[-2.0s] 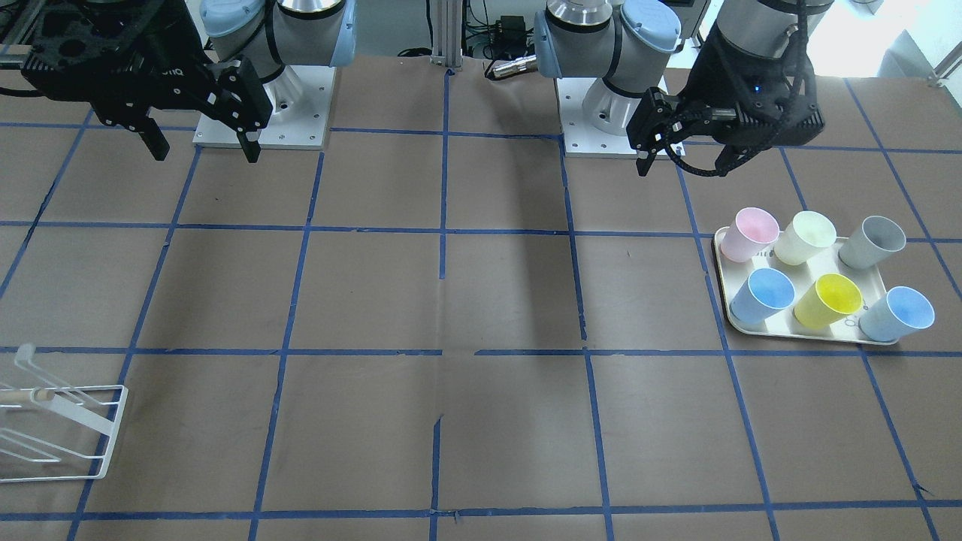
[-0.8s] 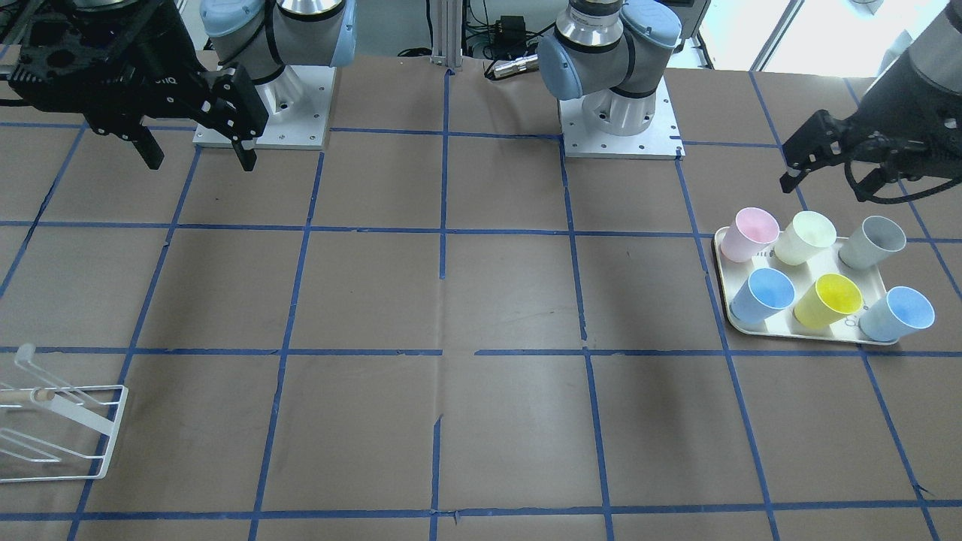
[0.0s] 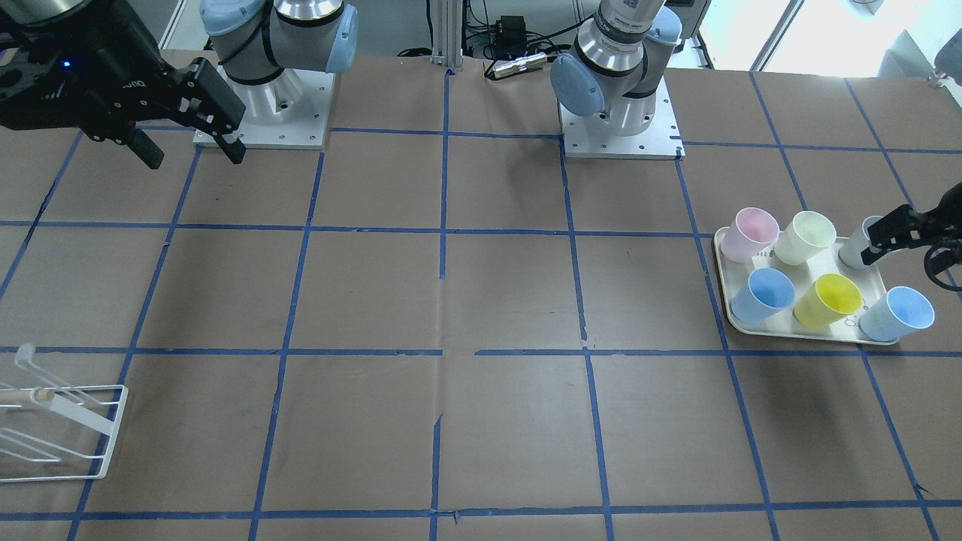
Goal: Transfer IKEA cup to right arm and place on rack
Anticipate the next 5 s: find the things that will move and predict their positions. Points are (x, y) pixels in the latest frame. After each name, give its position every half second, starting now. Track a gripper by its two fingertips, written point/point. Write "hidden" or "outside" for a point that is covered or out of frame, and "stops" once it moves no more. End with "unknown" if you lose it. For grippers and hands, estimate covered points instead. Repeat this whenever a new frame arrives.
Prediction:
yellow cup: (827, 301) (827, 301) (827, 301) (827, 301) (827, 301) (826, 300) (824, 298) (827, 292) (832, 272) (786, 219) (713, 174)
robot's left gripper: (923, 269)/(864, 259) (901, 291)/(844, 272) (891, 300)/(837, 286) (886, 297)/(836, 286) (877, 293)/(836, 285) (874, 294)/(834, 286) (862, 295)/(837, 290) (852, 293)/(851, 293) (868, 274)/(867, 274) (840, 224)/(840, 223) (728, 184)/(728, 184)
robot's right gripper: (239, 160)/(164, 165) (264, 118)/(216, 134) (298, 83)/(265, 113) (321, 41)/(302, 95) (329, 47)/(308, 94) (333, 50)/(312, 93) (372, 40)/(344, 95) (383, 16)/(360, 85) stops

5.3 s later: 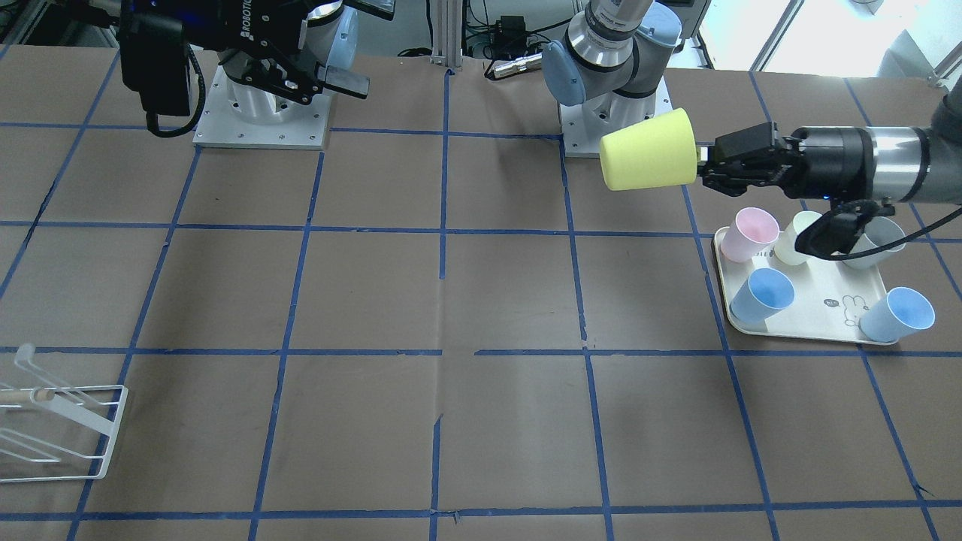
yellow cup: (649, 150) (566, 153) (538, 149) (524, 127) (502, 120) (496, 117) stops
robot's left gripper: (662, 163)/(662, 162) (579, 166)/(580, 165) (553, 165)/(553, 164) (541, 140)/(541, 139) (516, 135)/(516, 134) stops
robot's right gripper: (393, 19)/(370, 89) (410, 32)/(387, 95) (432, 61)/(408, 114) (439, 102)/(415, 147) (457, 89)/(431, 139) (458, 84)/(440, 139) (425, 108)/(415, 160) (462, 96)/(446, 148) (470, 96)/(453, 146) (473, 100)/(457, 145) (476, 101)/(462, 138)

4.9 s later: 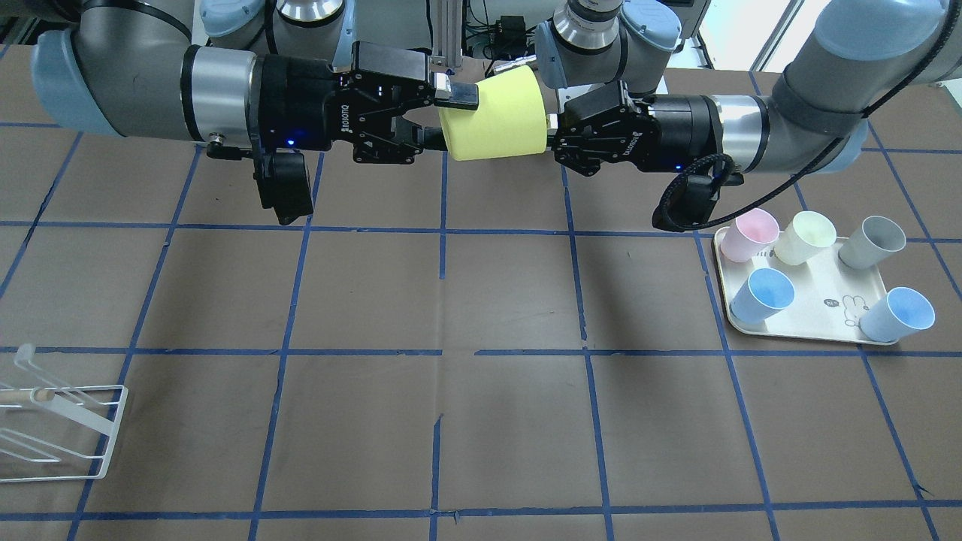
yellow cup: (495, 116) (495, 117) (477, 127) (419, 159) (360, 191) (266, 228) (140, 271) (15, 314) (19, 330) (23, 346) (35, 354)
robot's left gripper: (513, 132)/(513, 131) (512, 135)/(513, 132) (512, 147)/(517, 123) (529, 155)/(540, 118) (601, 181)/(629, 136) (635, 237)/(654, 215) (613, 271)/(611, 261) (638, 242)/(608, 234) (688, 206)/(625, 204) (712, 166)/(640, 164) (704, 188)/(633, 181)
robot's right gripper: (475, 102)/(462, 139) (475, 100)/(462, 136) (472, 103)/(459, 138) (447, 124)/(434, 154) (354, 176)/(338, 195) (278, 206)/(242, 216) (146, 245)/(93, 243) (12, 291)/outside outside (20, 329)/outside (31, 337)/outside

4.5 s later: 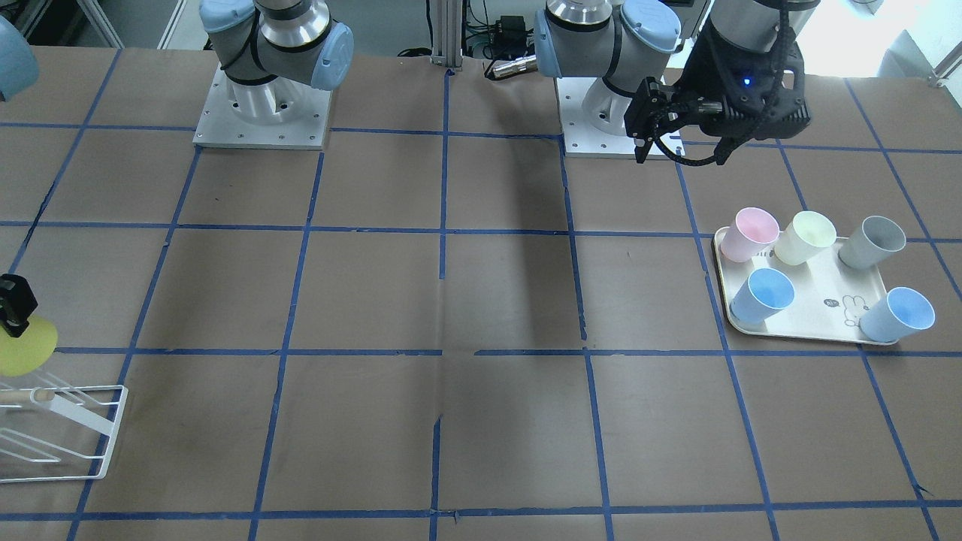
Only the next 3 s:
yellow cup: (23, 346) (35, 353) (47, 361) stops
robot's left gripper: (713, 164)/(641, 163) (702, 188)/(632, 181) (722, 171)/(650, 164) stops
robot's right gripper: (19, 329)/outside (31, 337)/outside (32, 341)/outside (29, 302)/outside (133, 235)/(52, 225) (217, 185)/(138, 184) (232, 156)/(151, 158)

